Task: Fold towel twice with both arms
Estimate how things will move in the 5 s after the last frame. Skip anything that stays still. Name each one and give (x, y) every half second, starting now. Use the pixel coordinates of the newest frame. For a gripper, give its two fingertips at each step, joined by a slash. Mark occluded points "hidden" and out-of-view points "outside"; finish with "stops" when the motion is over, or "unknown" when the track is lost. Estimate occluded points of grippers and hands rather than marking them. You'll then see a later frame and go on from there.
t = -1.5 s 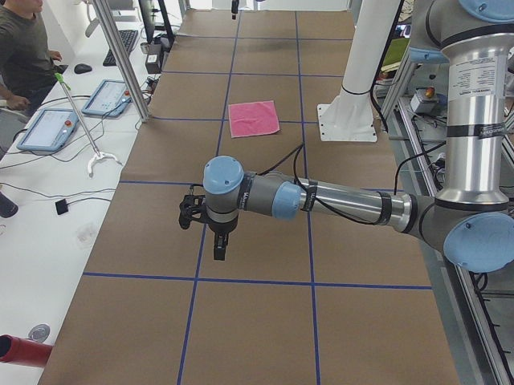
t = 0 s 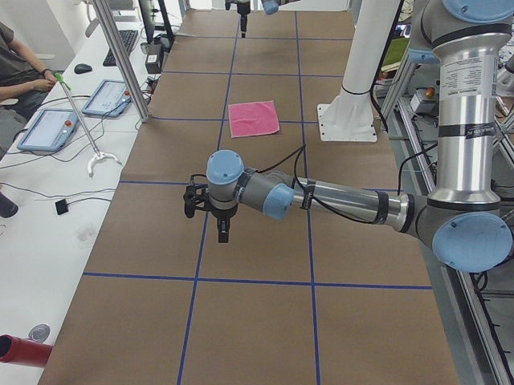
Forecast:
robot's left gripper: (223, 239)/(224, 213) (224, 196)/(220, 173) (237, 164)/(231, 146) (263, 144)/(255, 128) (275, 126)/(265, 113) (283, 123)/(274, 110) stops
robot's right gripper: (244, 39)/(246, 34) (247, 56)/(249, 51) (254, 79)/(258, 73) (264, 93)/(268, 87) (269, 100)/(273, 94) (268, 103)/(274, 97) stops

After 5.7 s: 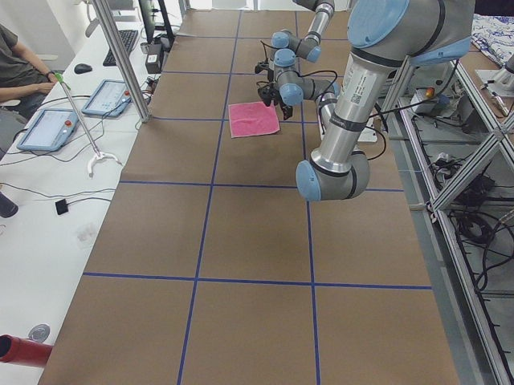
robot's left gripper: (284, 120)/(276, 106) (284, 119)/(276, 106) (285, 119)/(276, 105) (285, 119)/(275, 106) (288, 127)/(278, 115) (288, 131)/(279, 120) (284, 132)/(276, 121) (281, 134)/(274, 124) stops

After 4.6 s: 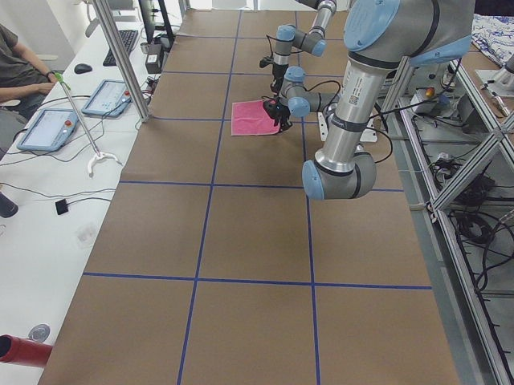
pink and grey towel: (255, 118) (255, 118) (255, 117) (255, 117) (252, 117) (249, 117) (247, 117) (245, 118) (243, 118) stops
robot's left gripper: (279, 133)/(275, 127) (280, 134)/(275, 128) (279, 132)/(277, 129) (278, 128)/(278, 128) (278, 122)/(278, 122) (264, 118)/(264, 118) (247, 120)/(247, 120) (240, 126)/(240, 126) (239, 129)/(239, 129) (237, 130)/(237, 130) (233, 132)/(232, 130)
robot's right gripper: (276, 100)/(276, 100) (275, 100)/(276, 100) (275, 100)/(276, 100) (275, 100)/(276, 100) (275, 100)/(275, 100) (264, 94)/(264, 94) (255, 96)/(255, 96) (249, 98)/(249, 98) (246, 101)/(246, 101) (245, 100)/(245, 100) (240, 102)/(245, 99)

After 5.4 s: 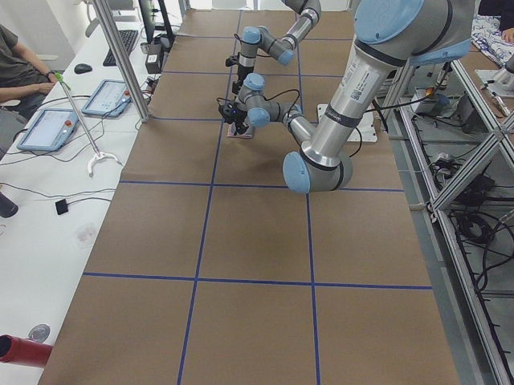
pink and grey towel: (241, 120) (241, 120) (241, 120) (241, 120) (241, 120) (241, 120) (242, 120) (255, 120) (268, 120) (273, 120) (273, 120)
robot's left gripper: (234, 135)/(226, 123) (235, 134)/(225, 119) (234, 134)/(224, 119) (234, 134)/(224, 119) (234, 134)/(224, 120) (234, 134)/(224, 120) (234, 133)/(224, 119) (238, 126)/(228, 111) (242, 124)/(232, 109) (252, 131)/(241, 117) (267, 134)/(260, 123)
robot's right gripper: (237, 101)/(245, 97) (246, 102)/(254, 98) (254, 105)/(262, 104) (254, 105)/(260, 104) (253, 106)/(259, 105) (255, 106)/(257, 106) (257, 105)/(257, 105) (278, 107)/(278, 107) (299, 112)/(301, 111) (277, 103)/(288, 100) (252, 93)/(265, 91)

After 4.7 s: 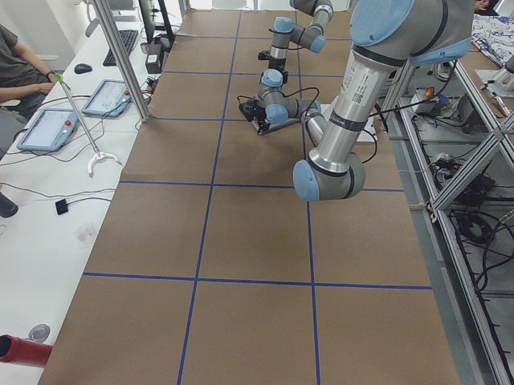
pink and grey towel: (273, 120) (272, 120) (272, 120) (268, 121) (263, 122) (259, 123) stops
robot's left gripper: (261, 133)/(252, 120) (268, 133)/(262, 125) (267, 133)/(263, 129) (265, 131)/(264, 130) (259, 127)/(258, 127) (240, 117)/(240, 116) (245, 119)/(238, 106) (269, 126)/(260, 113) (276, 130)/(267, 118) (281, 134)/(272, 124) (283, 132)/(278, 127)
robot's right gripper: (261, 95)/(274, 93) (250, 93)/(263, 91) (250, 93)/(263, 91) (250, 93)/(263, 91) (249, 94)/(262, 91) (248, 93)/(261, 90) (246, 92)/(259, 89) (239, 85)/(252, 84) stops

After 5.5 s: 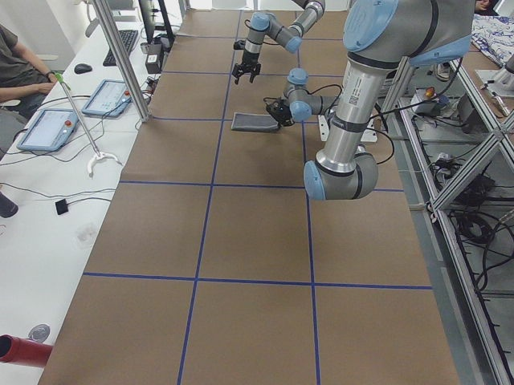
pink and grey towel: (257, 122) (253, 121) (248, 120) (243, 121) (238, 122) (234, 124) stops
robot's left gripper: (278, 124)/(278, 124) (268, 121)/(268, 121) (248, 113)/(247, 113) (234, 114)/(233, 114) (229, 116)/(229, 116) (220, 122)/(217, 119) (216, 126)/(204, 112) (213, 125)/(201, 110) (223, 121)/(212, 107) (229, 126)/(218, 113) (223, 131)/(213, 117)

